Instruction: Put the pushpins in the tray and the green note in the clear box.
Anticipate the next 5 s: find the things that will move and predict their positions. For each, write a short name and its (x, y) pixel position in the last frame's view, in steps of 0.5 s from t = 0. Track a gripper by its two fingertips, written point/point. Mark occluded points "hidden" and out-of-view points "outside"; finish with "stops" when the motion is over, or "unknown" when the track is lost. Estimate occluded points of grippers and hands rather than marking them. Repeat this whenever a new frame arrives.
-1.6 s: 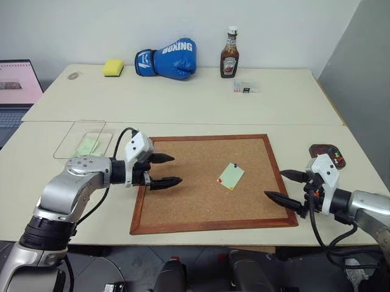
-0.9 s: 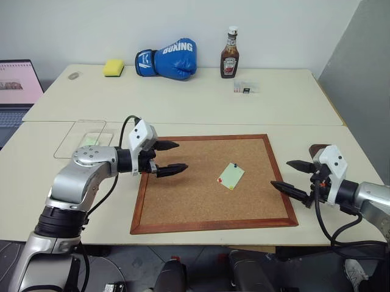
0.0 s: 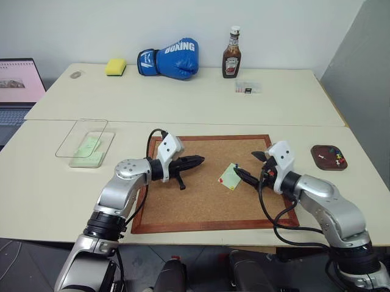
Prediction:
blue pushpin: (236, 165) hidden hidden hidden hidden hidden hidden hidden hidden hidden (326, 153)
left gripper: (204, 158)/(205, 160) (206, 162)/(207, 165) (208, 167)/(209, 169) (209, 170)/(210, 172) stops
right gripper: (251, 153)/(233, 168) (245, 156)/(233, 166) (238, 160)/(232, 165) (233, 159)/(232, 161) (252, 150)/(250, 151) (303, 143)/(301, 144) (321, 144)/(318, 146) (316, 146)/(311, 149) (336, 128)/(318, 132) (285, 137)/(266, 154) (243, 167)/(230, 189)

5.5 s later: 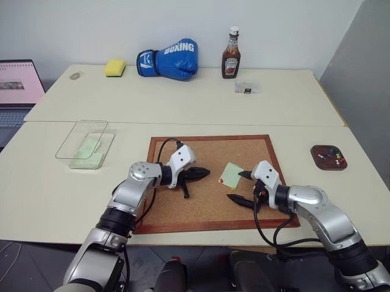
right gripper: (238, 173)/(226, 195) (232, 177)/(226, 190) (229, 180)/(226, 188) (228, 180)/(225, 189) (228, 179)/(224, 190) (227, 185)/(225, 189) (228, 182)/(227, 184) (243, 153)/(242, 155) (313, 143)/(311, 145) (330, 148)/(327, 149) (327, 152)/(323, 155)

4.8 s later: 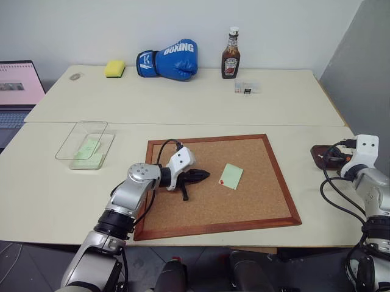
green note: (232, 177) (232, 177) (232, 177) (232, 177) (232, 177) (232, 177) (232, 177) hidden (236, 164) (232, 167) (228, 169)
left gripper: (210, 173)/(210, 175) (210, 173)/(210, 176) (211, 173)/(211, 176) (211, 173)/(211, 176) (211, 173)/(211, 176) (211, 173)/(211, 176) (210, 173)/(210, 176) (210, 173)/(210, 175) (211, 169)/(211, 173) (217, 163)/(221, 174) (224, 158)/(230, 175)
right gripper: (327, 153)/(325, 155) (327, 150)/(321, 155) (300, 145)/(289, 157) (274, 141)/(257, 159) (229, 166)/(219, 187) (216, 177)/(210, 191) (214, 178)/(213, 181) (217, 155)/(216, 158) (216, 155)/(216, 158) (215, 152)/(215, 154) (214, 148)/(214, 150)

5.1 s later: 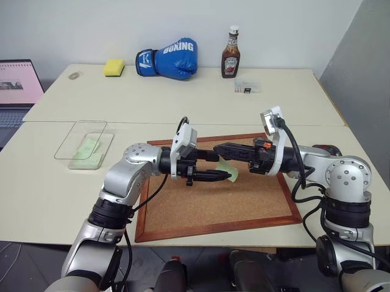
red pushpin: hidden hidden (229, 150) hidden hidden hidden (307, 158) hidden hidden hidden hidden
green note: (227, 170) (235, 168) (230, 176) (236, 172) (250, 169) (253, 170) (252, 170) (219, 134) (105, 112) (84, 138) (84, 147)
left gripper: (225, 157)/(232, 175) (232, 163)/(233, 165) (229, 172)/(229, 174) (234, 169)/(235, 170) (249, 164)/(249, 166) (252, 167)/(252, 169) (251, 166)/(251, 168) (217, 132)/(218, 134) (102, 112)/(104, 112) (70, 123)/(85, 121) (113, 114)/(146, 115)
right gripper: (214, 147)/(213, 150) (216, 145)/(215, 147) (221, 141)/(221, 142) (244, 133)/(243, 135) (325, 146)/(322, 148) (330, 147)/(327, 148) (338, 142)/(324, 143) (306, 132)/(288, 142) (237, 122)/(223, 145) (218, 123)/(205, 148) (245, 126)/(226, 142)

